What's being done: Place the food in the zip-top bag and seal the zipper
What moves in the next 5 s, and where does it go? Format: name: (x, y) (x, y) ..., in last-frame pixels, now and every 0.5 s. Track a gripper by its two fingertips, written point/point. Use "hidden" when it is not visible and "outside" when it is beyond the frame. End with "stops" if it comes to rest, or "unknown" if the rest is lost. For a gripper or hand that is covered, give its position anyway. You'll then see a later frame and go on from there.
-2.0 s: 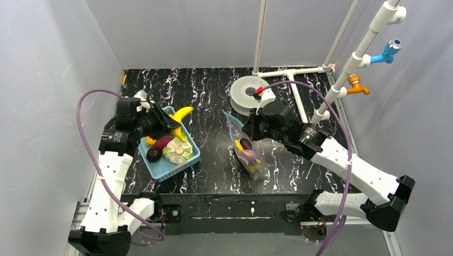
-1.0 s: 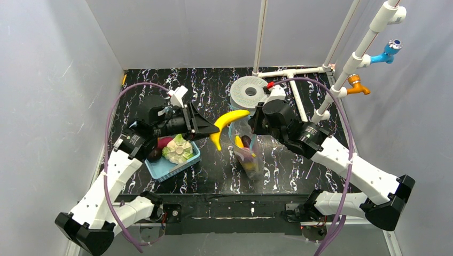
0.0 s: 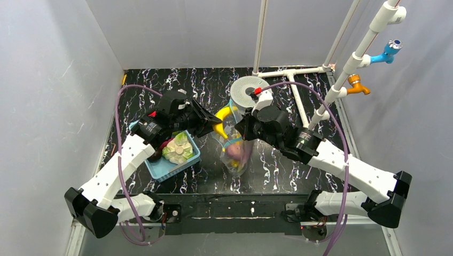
yellow banana: (224, 119) (225, 119) (224, 118) (226, 121) (232, 148) (234, 147) (236, 148) (238, 148) stops
red apple: (153, 118) (153, 118) hidden hidden hidden hidden hidden hidden (158, 123) (158, 128) (157, 127)
robot's left gripper: (217, 126)/(221, 122) (219, 127)/(223, 123) (218, 125)/(222, 122) (220, 127)/(225, 125) (213, 131)/(226, 130) (189, 125)/(207, 126) (161, 130)/(184, 129) (146, 154)/(164, 145) (149, 156)/(162, 147) stops

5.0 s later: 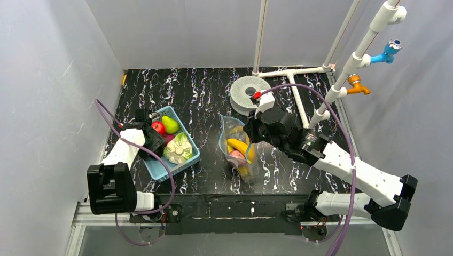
dark purple plum: (154, 154) (152, 153) (150, 150) (170, 146) (206, 145) (238, 145) (238, 149) (240, 153) (242, 161) (242, 167) (242, 167)
robot's left gripper: (152, 156)/(161, 147) (154, 158)/(165, 147) (155, 153)/(163, 146) (170, 138)/(177, 132) (207, 132)/(212, 133) (231, 147)/(236, 150) (232, 150)/(240, 157) (228, 147)/(238, 156) (219, 141)/(232, 151) (170, 127)/(193, 129) (137, 130)/(159, 123)

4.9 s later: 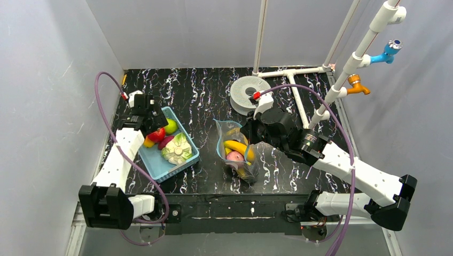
red apple: (156, 134) (156, 134) (154, 133) (172, 125) (204, 125) (223, 132) (227, 138) (233, 144) (233, 146) (228, 146) (228, 146)
robot's left gripper: (141, 131)/(161, 123) (145, 134)/(164, 127) (148, 135)/(163, 129) (167, 127)/(180, 123) (207, 126)/(212, 132) (227, 135)/(234, 142) (220, 137)/(235, 141) (215, 129)/(237, 134) (211, 125)/(230, 135) (166, 126)/(190, 131) (145, 136)/(167, 131)

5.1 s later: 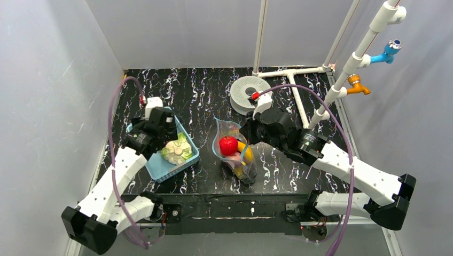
green pear: hidden (163, 132) (163, 132) (162, 132) (161, 128) (179, 127) (214, 131) (232, 142) (237, 145) (231, 157) (246, 156)
robot's left gripper: (146, 134)/(169, 132) (148, 134)/(168, 126) (152, 131)/(171, 126) (157, 137)/(174, 133) (158, 135)/(172, 132) (159, 126)/(173, 123) (184, 115)/(195, 118) (218, 136)/(223, 147) (233, 147)/(236, 160) (232, 144)/(238, 157) (229, 142)/(237, 156)

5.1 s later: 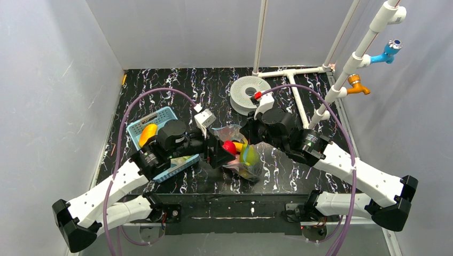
purple sweet potato: hidden hidden hidden (166, 142) (166, 142) (166, 142) (166, 143) (165, 143) (172, 137) (191, 129) (209, 124)
robot's left gripper: (225, 142)/(235, 157) (189, 126)/(209, 138) (149, 127)/(172, 125) (148, 136)/(168, 129) (155, 141)/(174, 136) (160, 142)/(179, 138) (161, 146)/(176, 142) (160, 143)/(171, 141) (160, 133)/(172, 130) (193, 122)/(199, 124) (211, 133)/(215, 130)

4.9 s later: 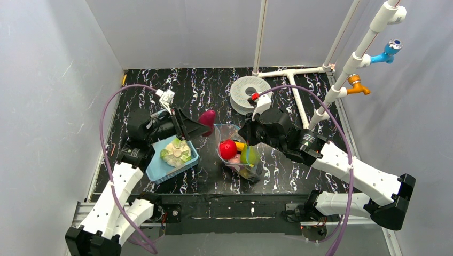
yellow banana: (241, 149) (241, 149) (241, 149) (241, 149) (241, 149) (241, 149) (241, 149) (241, 149) (242, 149) (241, 144) (226, 135)
clear zip-top bag: (239, 152) (239, 152) (239, 152) (239, 152) (239, 152) (239, 152) (239, 152) (239, 152) (239, 152) (237, 147) (222, 140)
dark purple plum: hidden hidden hidden hidden hidden hidden hidden hidden hidden (250, 167) (239, 156)
green pear: (249, 156) (249, 156) (249, 156) (249, 156) (249, 156) (249, 156) (249, 156) (249, 156) (251, 154) (247, 151) (231, 142)
purple sweet potato: (207, 122) (219, 131) (226, 138) (230, 144) (233, 150) (235, 151) (236, 151) (236, 151) (236, 151) (234, 146) (218, 140)
robot's left gripper: (206, 126)/(209, 129) (220, 141)/(224, 135) (230, 152)/(235, 143) (227, 154)/(236, 141) (226, 145)/(237, 139) (225, 147)/(233, 167) (238, 162)/(237, 174) (236, 165)/(236, 165) (237, 158)/(237, 158) (227, 137)/(227, 137) (224, 137)/(224, 137)
robot's right gripper: (239, 131)/(239, 131) (239, 131)/(239, 131) (239, 131)/(239, 131) (239, 131)/(239, 131) (239, 131)/(239, 131) (239, 131)/(239, 131) (240, 131)/(240, 131) (239, 131)/(239, 131) (237, 136)/(257, 125) (248, 159)/(259, 145) (238, 142)/(246, 129)

